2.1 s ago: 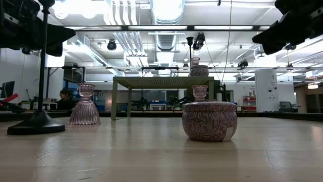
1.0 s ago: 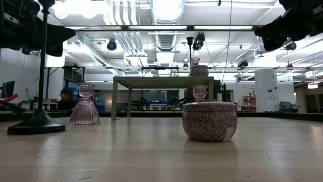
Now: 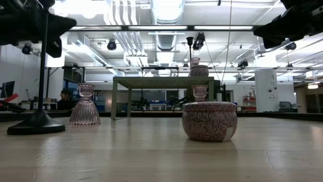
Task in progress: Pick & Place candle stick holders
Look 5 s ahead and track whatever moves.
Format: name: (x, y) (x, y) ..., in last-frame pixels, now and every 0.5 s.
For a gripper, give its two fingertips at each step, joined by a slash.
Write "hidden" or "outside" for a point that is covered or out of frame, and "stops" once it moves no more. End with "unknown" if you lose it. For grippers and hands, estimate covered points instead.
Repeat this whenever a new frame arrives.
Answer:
black metal candlestick holder: (40, 68) (40, 68) (40, 68) (40, 68) (40, 68) (40, 68) (38, 67) (41, 64) (71, 47) (116, 21) (147, 33)
robot's left gripper: (75, 24)/(75, 23) outside outside (47, 24)/(21, 2) (50, 37)/(26, 15) (57, 35)/(36, 15) (55, 33)/(42, 20) (59, 18)/(58, 17) outside outside (151, 5)/(151, 4)

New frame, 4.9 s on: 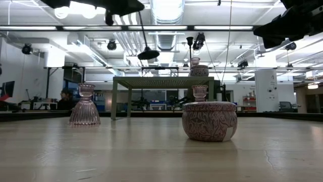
black metal candlestick holder: (144, 32) (159, 36) (166, 46) (170, 53) (170, 55) stops
robot's left gripper: (144, 7)/(145, 6) (159, 17)/(159, 17) (169, 38)/(169, 38) (172, 45)/(172, 45) (172, 47)/(173, 47) (173, 48)/(174, 48) (174, 48)/(175, 48) (173, 50)/(176, 48) (172, 51)/(177, 49) (172, 54)/(178, 52) (171, 50)/(176, 48)

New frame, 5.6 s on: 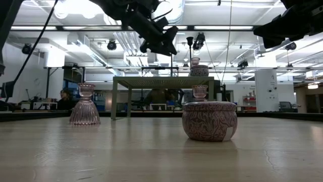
robot's left gripper: (172, 53)/(177, 51) (168, 44)/(173, 42) (158, 31)/(161, 27) (105, 5)/outside outside outside outside outside outside outside outside

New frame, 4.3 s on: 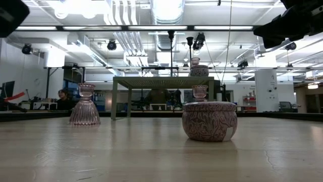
black metal candlestick holder: hidden (81, 21) (134, 16) (137, 42) (147, 55) (151, 58) stops
robot's left gripper: outside outside outside (140, 28)/(141, 28) (153, 41)/(154, 41) (154, 52)/(155, 51) (154, 54)/(155, 54) (154, 55)/(156, 54) (157, 55)/(159, 55) (151, 56)/(155, 55) (145, 50)/(149, 48)

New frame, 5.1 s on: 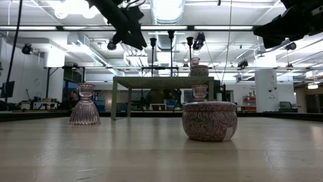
pink glass candlestick holder: (200, 104) (200, 104) (200, 104) (200, 104) (199, 104) (196, 104) (191, 83) (187, 63) (174, 54) (173, 63) (173, 68)
robot's left gripper: (144, 47)/(147, 45) (169, 11)/(171, 4) (194, 44)/(196, 41) (203, 71)/(206, 71) (205, 83)/(208, 84) (202, 86)/(202, 86) (198, 73)/(198, 73) (183, 38)/(183, 38) (170, 36)/(170, 36) (169, 48)/(169, 48) (171, 56)/(171, 56)

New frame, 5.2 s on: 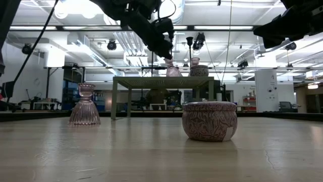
robot's left gripper: (172, 55)/(172, 56) (172, 54)/(173, 55) (165, 49)/(166, 50) (162, 62)/(162, 62) (163, 71)/(164, 72) (170, 68)/(170, 68) (162, 69)/(162, 70) (157, 62)/(157, 62) (118, 54)/(118, 53) (86, 76)/(80, 75) (87, 85)/(82, 87)

